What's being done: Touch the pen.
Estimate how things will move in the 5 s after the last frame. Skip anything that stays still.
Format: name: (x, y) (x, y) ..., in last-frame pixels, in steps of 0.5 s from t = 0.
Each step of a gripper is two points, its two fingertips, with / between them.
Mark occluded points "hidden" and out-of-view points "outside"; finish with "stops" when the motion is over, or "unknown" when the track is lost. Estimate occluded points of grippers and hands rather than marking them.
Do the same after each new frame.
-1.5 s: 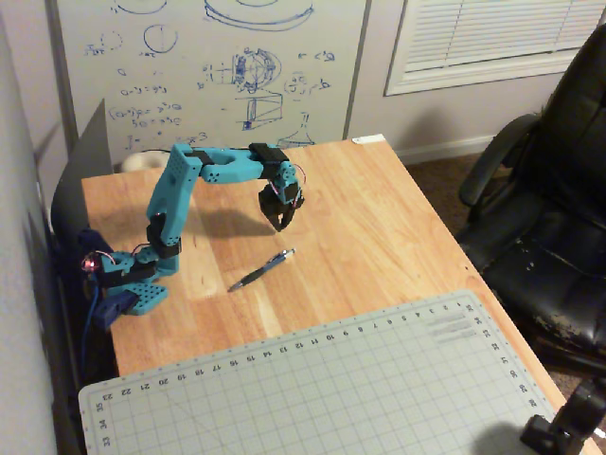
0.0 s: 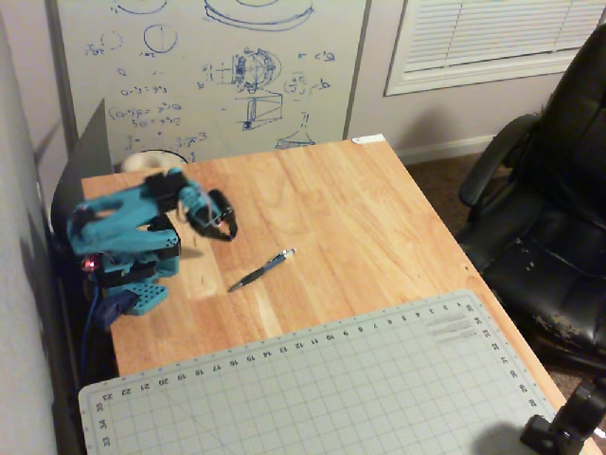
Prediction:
black robot gripper: (230, 241)/(235, 237) (245, 247)/(251, 244) (260, 254)/(266, 251) (276, 261)/(282, 258) (278, 259)/(285, 256) (275, 254)/(281, 252) (272, 251)/(278, 249) (271, 252)/(277, 250) (270, 256)/(274, 254) stops

